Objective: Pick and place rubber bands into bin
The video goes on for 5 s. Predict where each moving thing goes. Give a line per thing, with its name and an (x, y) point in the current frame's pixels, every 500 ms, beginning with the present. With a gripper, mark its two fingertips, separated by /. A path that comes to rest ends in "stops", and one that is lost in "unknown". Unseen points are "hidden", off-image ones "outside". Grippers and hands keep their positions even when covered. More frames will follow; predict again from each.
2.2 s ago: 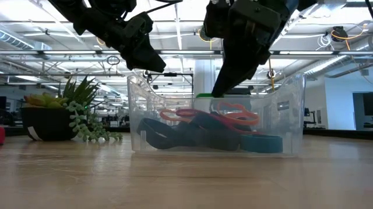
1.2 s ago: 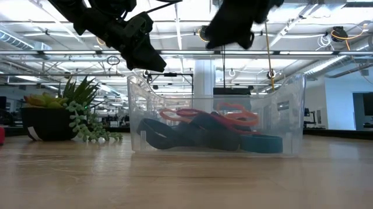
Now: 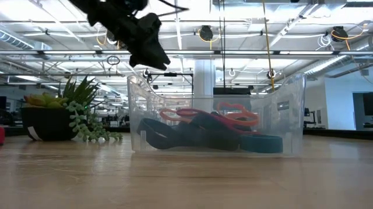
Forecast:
thin blue rubber band: hidden hidden hidden hidden hidden hidden (192, 74) hidden hidden (196, 94) (197, 105)
robot's left gripper: (167, 68)/(170, 62) (178, 105)/(185, 101) (174, 130)/(183, 128) (170, 138)/(179, 138) (173, 139)/(175, 139) (177, 129)/(177, 129) (198, 28)/(198, 28) outside outside (184, 64)/(184, 63) (185, 101)/(185, 100)

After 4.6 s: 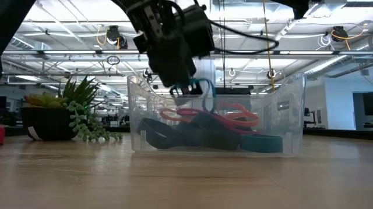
thin blue rubber band: (196, 94) (197, 107) (197, 114) (198, 120) stops
robot's left gripper: (183, 79)/(183, 79) (187, 104)/(187, 103) (191, 114)/(190, 104) (200, 71)/(197, 56) (203, 54)/(203, 46) (172, 85)/(178, 82) (169, 111)/(176, 110) (167, 133)/(174, 134) (170, 135)/(172, 135) (177, 128)/(177, 128) (198, 34)/(198, 34)

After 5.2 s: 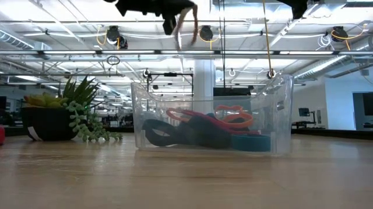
tan rubber band: (186, 28) (194, 5) (194, 4) (210, 29) (211, 73) (214, 80) (214, 81) (215, 82) (218, 86) (221, 87) (219, 103)
robot's left gripper: (194, 7)/(194, 6) outside outside outside (211, 32)/(210, 31) (217, 41)/(216, 37) (217, 41)/(216, 37) (220, 45)/(219, 41) (224, 50)/(224, 46) (228, 49)/(227, 45) (229, 66)/(229, 62)

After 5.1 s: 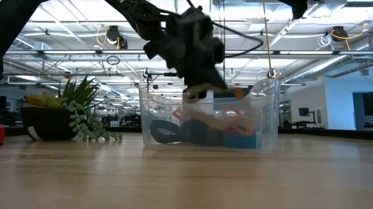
tan rubber band: (218, 109) (216, 117) (215, 121) (216, 121) stops
robot's left gripper: (224, 85)/(224, 82) (209, 114)/(210, 112) (210, 114)/(210, 112) (209, 115)/(211, 112) (210, 75)/(212, 63) (174, 27)/(174, 15) (138, 32)/(135, 21) (118, 44)/(116, 33) (115, 61)/(114, 50) (111, 59)/(110, 48) (114, 58)/(113, 47)

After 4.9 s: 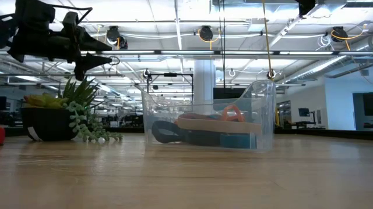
robot's left gripper: (113, 60)/(113, 49) (116, 50)/(113, 38) (116, 45)/(112, 31) (113, 54)/(109, 41) (113, 62)/(110, 49) (106, 63)/(104, 51) (101, 64)/(99, 52) (100, 68)/(99, 58) stops
robot's right gripper: outside outside outside outside outside outside outside outside/(285, 3) (281, 25)/(281, 29) (276, 41)/(276, 45) (278, 56)/(279, 61)

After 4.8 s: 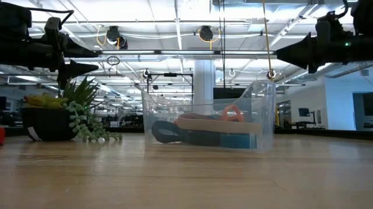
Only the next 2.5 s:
robot's right gripper: (277, 50)/(278, 54) (278, 65)/(279, 69) (279, 78)/(280, 81) stops

